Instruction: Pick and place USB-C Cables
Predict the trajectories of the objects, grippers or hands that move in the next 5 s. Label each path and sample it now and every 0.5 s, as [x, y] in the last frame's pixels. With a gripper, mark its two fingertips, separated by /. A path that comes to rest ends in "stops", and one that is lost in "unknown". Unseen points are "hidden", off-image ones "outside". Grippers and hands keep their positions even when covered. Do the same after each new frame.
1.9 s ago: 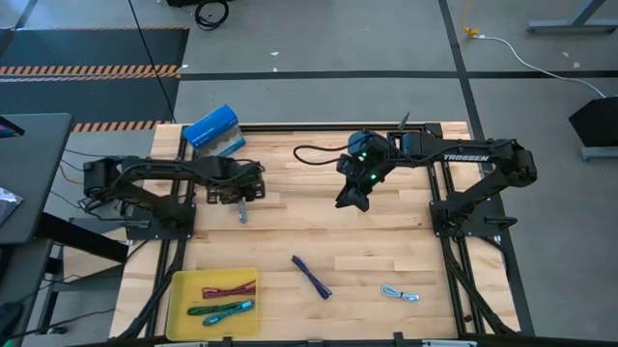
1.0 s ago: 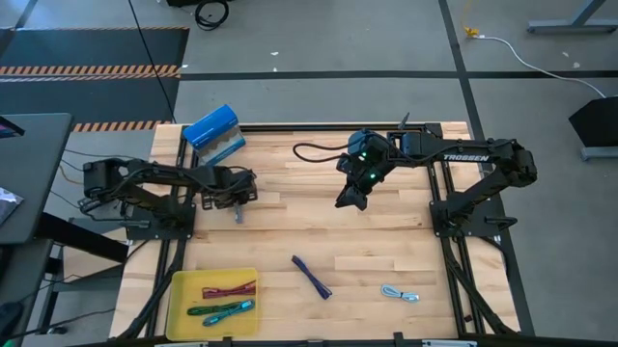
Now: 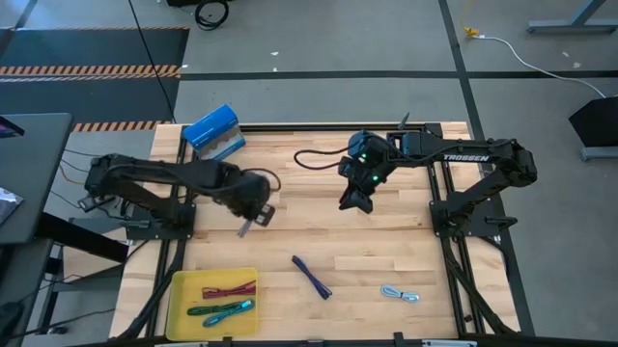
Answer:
gray coiled cable: [252, 219] [223, 269] [202, 299] [196, 302] [195, 306] [209, 300] [220, 300] stops
robot's left gripper: [256, 215]/[257, 215] [230, 273]/[231, 275] [206, 300]/[207, 302] [189, 302]/[189, 304] [191, 303]/[190, 306] [204, 299]/[204, 303] [209, 300]/[209, 315] [216, 291]/[218, 307] [241, 275]/[245, 289] [282, 233]/[290, 242] [306, 231]/[316, 235]
robot's right gripper: [339, 209]/[340, 204] [344, 211]/[344, 205] [343, 210]/[344, 205] [339, 205]/[343, 200] [339, 206]/[343, 201] [338, 207]/[342, 203] [338, 207]/[341, 201] [336, 203]/[339, 198] [334, 205]/[337, 200] [379, 211]/[383, 204] [379, 213]/[382, 206]

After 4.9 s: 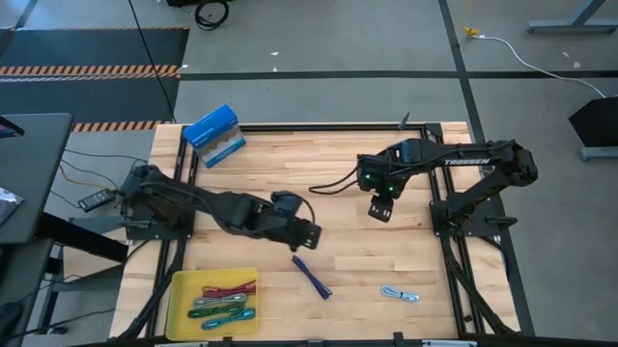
purple coiled cable: [312, 277] [312, 277] [312, 277] [312, 277] [312, 277] [312, 277] [312, 272] [303, 271] [295, 270] [250, 292] [221, 305]
robot's left gripper: [303, 225]/[313, 229] [306, 236]/[316, 239] [307, 241]/[315, 245] [299, 274]/[298, 285] [310, 255]/[306, 268] [307, 261]/[300, 274] [301, 268]/[300, 272] [289, 263]/[289, 264] [279, 274]/[279, 275] [242, 300]/[242, 301] [209, 311]/[210, 312]
robot's right gripper: [376, 210]/[379, 202] [385, 226]/[388, 219] [397, 247]/[401, 241] [401, 270]/[404, 264] [394, 275]/[397, 269] [392, 277]/[395, 271] [391, 277]/[395, 272] [389, 275]/[392, 270] [388, 275]/[391, 268] [378, 276]/[381, 271] [369, 267]/[373, 264]

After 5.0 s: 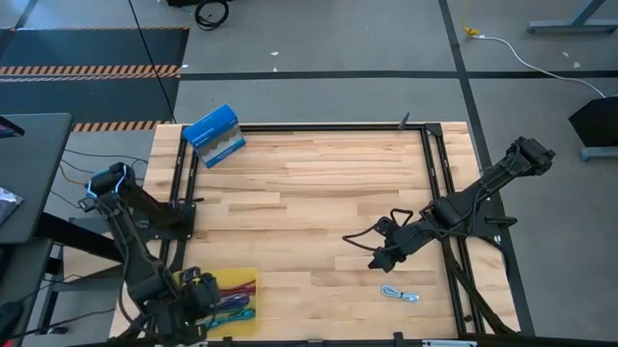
purple coiled cable: [221, 305] [232, 293] [231, 292] hidden [230, 292] stops
light blue coiled cable: [400, 293] [400, 293] [400, 293] [400, 293] [400, 293] [400, 293] [400, 293] [400, 293] hidden [373, 284] [336, 254]
robot's left gripper: [209, 311]/[210, 312] [219, 293]/[220, 298] [203, 288]/[204, 299] [269, 282]/[272, 292] [272, 284]/[274, 293] [240, 289]/[242, 297] [274, 291]/[276, 300] [295, 279]/[297, 289] [296, 280]/[298, 290] [302, 262]/[306, 270] [325, 241]/[331, 251]
robot's right gripper: [369, 267]/[373, 264] [367, 265]/[372, 262] [375, 275]/[377, 271] [377, 276]/[378, 271] [378, 276]/[378, 270] [378, 276]/[379, 270] [395, 274]/[397, 267] [405, 300]/[406, 292] [403, 300]/[403, 296] [376, 288]/[376, 287] [339, 258]/[339, 257]

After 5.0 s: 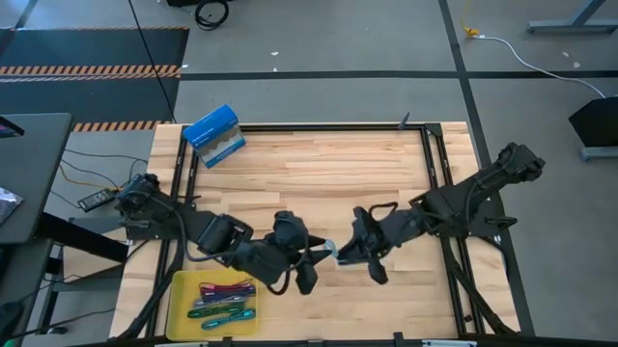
gray coiled cable: [220, 300] [220, 300] [220, 300] [220, 300] hidden [220, 300] [220, 300] [220, 300] [231, 296] [241, 293] [261, 271]
purple coiled cable: [229, 292] [229, 292] [229, 292] [229, 292] [229, 292] hidden hidden [229, 292] [239, 288] [249, 285] [266, 264]
light blue coiled cable: [336, 254] [333, 246] [319, 246] [264, 275] [215, 304] [204, 318] [207, 320] [207, 320] [219, 316] [231, 312] [251, 290]
yellow plastic tray: [213, 305] [213, 305] [213, 305] [213, 305] [213, 305] [213, 305] [213, 305] [213, 305] [228, 299] [243, 294] [265, 272]
red coiled cable: [227, 287] [227, 287] [227, 287] [227, 287] [227, 287] hidden hidden hidden hidden [249, 278] [263, 258]
green coiled cable: [215, 310] [215, 310] [215, 310] [215, 310] hidden [215, 310] [215, 310] [215, 310] [227, 306] [239, 302] [259, 280]
teal coiled cable: [229, 318] [229, 318] [229, 318] [229, 318] hidden [229, 318] [229, 318] [229, 318] [240, 315] [251, 312] [270, 291]
robot's left gripper: [325, 241]/[331, 251] [318, 228]/[328, 241] [327, 230]/[331, 234] [289, 256]/[290, 257] [207, 295]/[207, 297] [212, 300]/[216, 314] [245, 301]/[251, 315] [223, 267]/[222, 281] [232, 271]/[231, 284] [245, 269]/[245, 270] [280, 237]/[280, 238]
robot's right gripper: [339, 258]/[339, 257] [335, 252]/[335, 251] [331, 247]/[331, 245] [343, 260]/[341, 251] [355, 259]/[353, 250] [354, 258]/[353, 249] [353, 256]/[353, 247] [355, 254]/[355, 246] [355, 254]/[356, 246] [358, 256]/[358, 248] [376, 259]/[377, 251]

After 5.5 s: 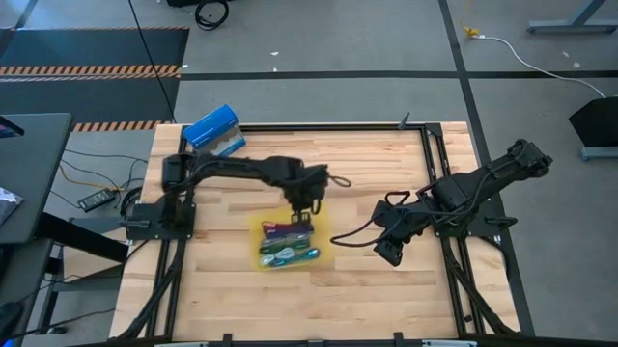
gray coiled cable: [287, 238] [293, 226] [299, 214] [299, 215] [302, 220] stops
purple coiled cable: [289, 231] [295, 219] [300, 206] [300, 207] [304, 211] stops
light blue coiled cable: [277, 256] [284, 242] [291, 228] [291, 229] [294, 234] stops
yellow plastic tray: [292, 238] [300, 225] [308, 212] [308, 212] [312, 216] stops
red coiled cable: [287, 227] [293, 213] [298, 200] [298, 200] [301, 204] [301, 205] [301, 205] [301, 205] hidden [301, 205] [301, 205]
green coiled cable: [285, 247] [292, 234] [298, 222] [298, 222] [301, 227] stops
teal coiled cable: [295, 258] [300, 246] [306, 233] [306, 234] [309, 240] stops
robot's left gripper: [305, 208]/[305, 209] [320, 191]/[320, 192] [323, 186]/[323, 186] [324, 188]/[324, 188] [327, 191]/[327, 192] [326, 190]/[327, 197] [326, 166]/[329, 174] [334, 182]/[335, 184] [329, 211]/[329, 211] [303, 188]/[303, 188] [268, 192]/[268, 192]
robot's right gripper: [375, 251]/[378, 244] [376, 253]/[379, 246] [378, 252]/[380, 245] [379, 252]/[381, 244] [379, 252]/[381, 244] [379, 252]/[381, 245] [378, 249]/[379, 241] [384, 216]/[385, 208] [388, 210]/[387, 205] [396, 194]/[396, 194] [382, 210]/[382, 210]

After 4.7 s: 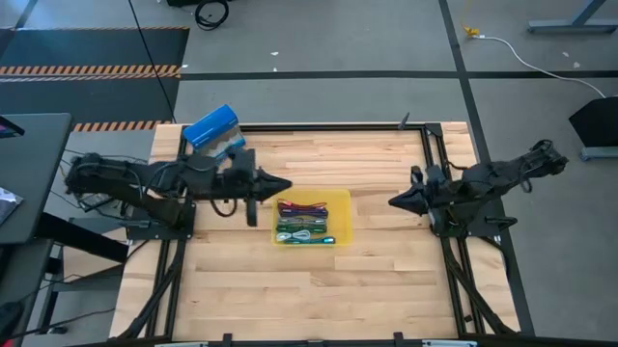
robot's left gripper: [294, 186]/[294, 186] [260, 197]/[260, 197] [253, 205]/[253, 205] [251, 209]/[251, 209] [248, 214]/[248, 214] stops

